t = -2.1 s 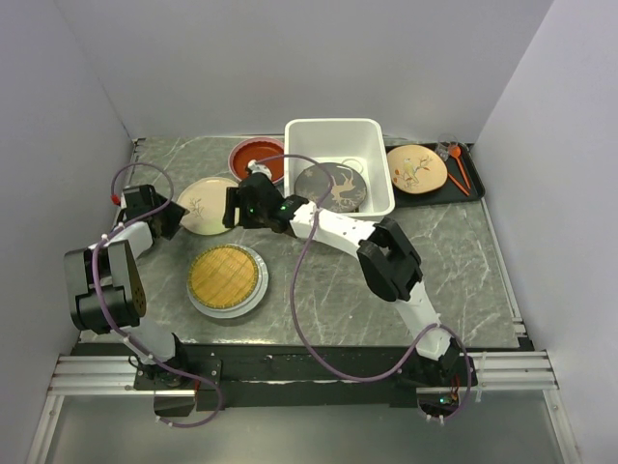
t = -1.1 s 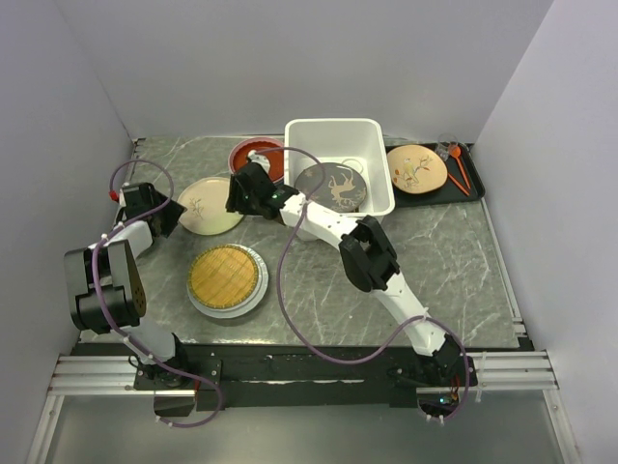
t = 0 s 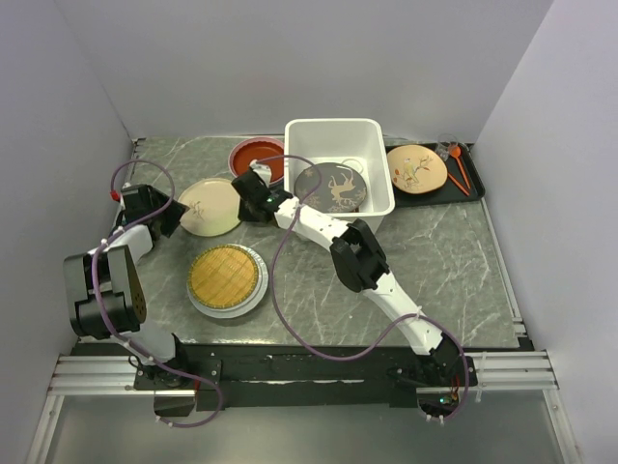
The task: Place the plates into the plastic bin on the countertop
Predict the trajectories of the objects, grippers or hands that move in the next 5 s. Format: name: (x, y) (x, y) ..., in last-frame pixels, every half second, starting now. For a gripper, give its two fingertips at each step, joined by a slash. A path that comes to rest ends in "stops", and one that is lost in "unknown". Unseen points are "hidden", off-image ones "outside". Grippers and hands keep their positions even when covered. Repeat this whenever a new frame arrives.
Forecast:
cream and green plate with twig motif: (210, 207) (213, 219) (223, 218) (226, 216) (228, 214) (230, 213) (227, 211) stops
robot's left gripper: (179, 221)/(187, 207) (179, 224)/(187, 210) (177, 233)/(186, 220) (190, 232)/(199, 222) (196, 226)/(197, 225) (198, 225)/(198, 225) (198, 226)/(199, 226) (196, 231)/(196, 231) (196, 227)/(196, 227) stops
robot's right gripper: (244, 216)/(246, 216) (249, 215)/(249, 215) (260, 213)/(260, 213) (262, 209)/(262, 209) (263, 208)/(263, 208) (257, 221)/(265, 221) (249, 226)/(268, 227) (246, 224)/(263, 226) (241, 227)/(258, 230) (236, 230)/(251, 236) (236, 226)/(250, 233)

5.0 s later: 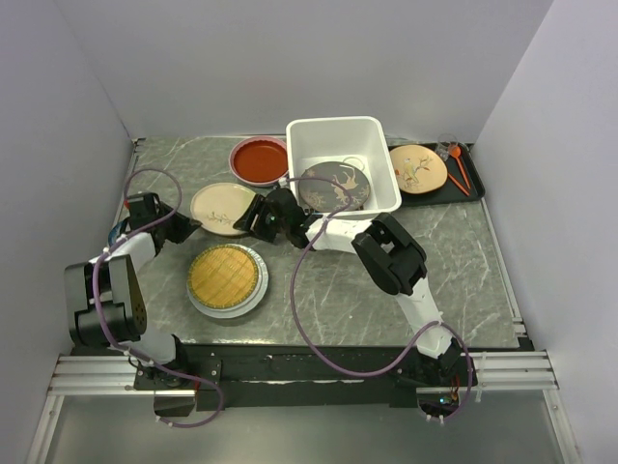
cream and green plate with twig motif: (224, 209) (231, 212) (233, 214) (234, 214) (234, 214) (231, 215) (229, 216) (232, 214) (234, 212) stops
robot's left gripper: (199, 223)/(200, 222) (203, 218)/(203, 218) (205, 216)/(205, 216) (193, 217)/(202, 204) (195, 228)/(205, 213) (195, 226)/(205, 212) (195, 226)/(205, 212) (193, 231)/(203, 217) stops
robot's right gripper: (235, 225)/(250, 233) (238, 227)/(252, 235) (237, 228)/(252, 237) (237, 198)/(257, 203) (257, 216)/(276, 218) (260, 224)/(272, 225) (265, 219)/(265, 219) (265, 214)/(265, 214) (268, 202)/(268, 202) (270, 207)/(270, 207) (264, 205)/(272, 207)

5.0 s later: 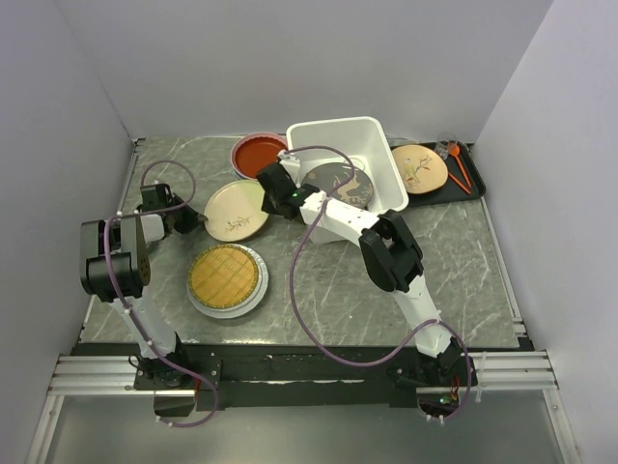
robot's left gripper: (205, 219)/(205, 218) (208, 217)/(208, 217) (208, 217)/(208, 217) (210, 220)/(210, 220) (212, 227)/(212, 227) (213, 231)/(213, 230) (211, 234)/(212, 234) (212, 234)/(212, 234) (213, 237)/(213, 236) (204, 237)/(211, 230) (213, 214)/(216, 212)
robot's right gripper: (266, 205)/(271, 206) (255, 208)/(271, 211) (253, 214)/(271, 217) (258, 224)/(272, 227) (266, 218)/(266, 218) (267, 218)/(267, 218) (263, 214)/(263, 214) (259, 201)/(259, 201) (269, 216)/(269, 216) (268, 220)/(268, 220) (268, 223)/(268, 223)

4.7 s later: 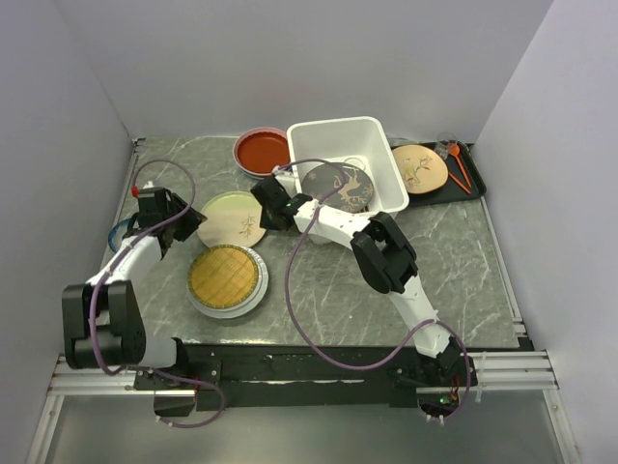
cream and green plate with twig motif: (232, 220) (232, 221) (231, 223) (231, 223) (233, 223) (233, 225) (235, 233) (239, 244) (242, 249) (244, 253) (252, 259)
stack of plates with yellow woven top: (227, 280) (227, 280) (227, 280) (224, 280) (209, 281) (193, 284) (186, 285) stops
robot's left gripper: (197, 225)/(205, 217) (245, 228)/(245, 228) (282, 266)/(282, 266) (276, 271)/(276, 271) (256, 268)/(256, 268) (237, 271)/(237, 271) (229, 269)/(229, 268) (234, 258)/(237, 256) (249, 261)/(249, 261) stops
robot's right gripper: (269, 223)/(269, 223) (268, 223)/(268, 223) (270, 225)/(270, 225) (270, 224)/(270, 224) (270, 225)/(270, 225) (270, 226)/(270, 226) (273, 234)/(273, 234) (277, 244)/(277, 244) (280, 256)/(289, 256) (282, 257)/(282, 257) (291, 259)/(291, 259)

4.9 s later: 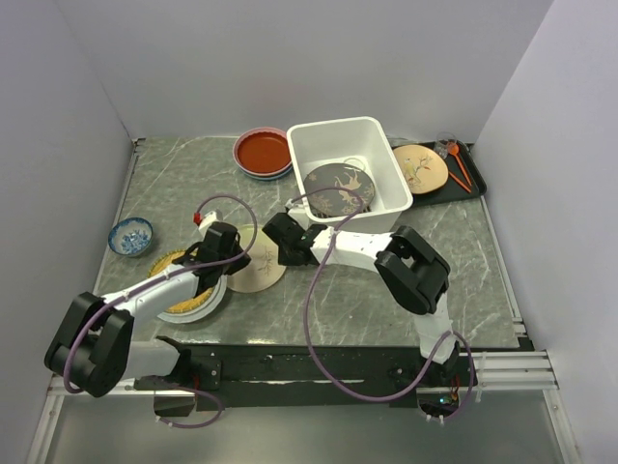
cream and green plate with twig motif: (251, 258) (260, 267) (260, 271) (259, 274) (258, 277) (258, 277) (258, 277) (263, 278) (276, 280) (287, 281) (293, 280)
robot's left gripper: (246, 258)/(248, 256) (245, 259)/(258, 253) (253, 259)/(266, 254) (263, 268)/(275, 266) (267, 277)/(278, 275) (277, 270)/(279, 270) (258, 273)/(258, 273) (262, 269)/(262, 269) (258, 274)/(258, 274) (257, 275)/(257, 275) (261, 272)/(261, 272)
robot's right gripper: (290, 258)/(290, 258) (299, 265)/(299, 265) (298, 267)/(298, 267) (294, 273)/(294, 273) (315, 277)/(315, 277) (310, 289)/(323, 289) (285, 287)/(301, 290) (284, 280)/(287, 282) (303, 283)/(303, 283) (328, 283)/(328, 283) (331, 280)/(331, 280)

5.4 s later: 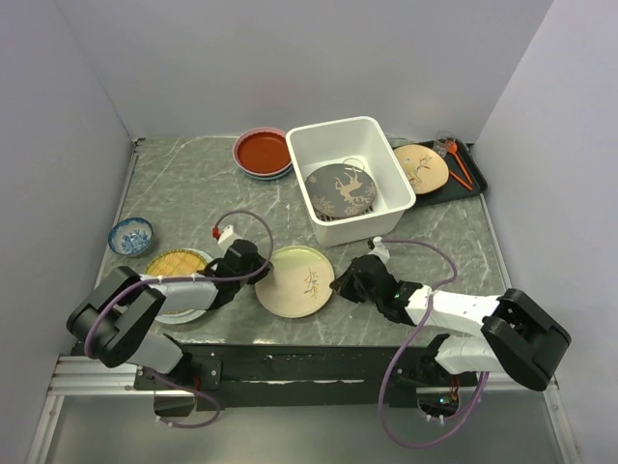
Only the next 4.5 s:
cream and green plate with twig motif: (295, 281) (296, 281) (296, 280) (297, 280) (297, 279) (297, 279) (297, 278) (302, 277) (306, 275) (307, 269)
robot's left gripper: (270, 267)/(270, 267) (249, 279)/(262, 272) (246, 293)/(254, 289) (245, 288)/(255, 282) (248, 291)/(257, 287) (247, 285)/(257, 281) (253, 288)/(262, 284) (261, 284)/(261, 284) (269, 282)/(270, 282) (271, 282)/(271, 281)
robot's right gripper: (333, 284)/(333, 284) (334, 283)/(334, 283) (335, 281)/(335, 281) (336, 281)/(336, 281) (335, 281)/(335, 281) (334, 281)/(334, 281) (334, 281)/(334, 281) (335, 280)/(336, 280) (335, 281)/(343, 286) (338, 271)/(344, 278)

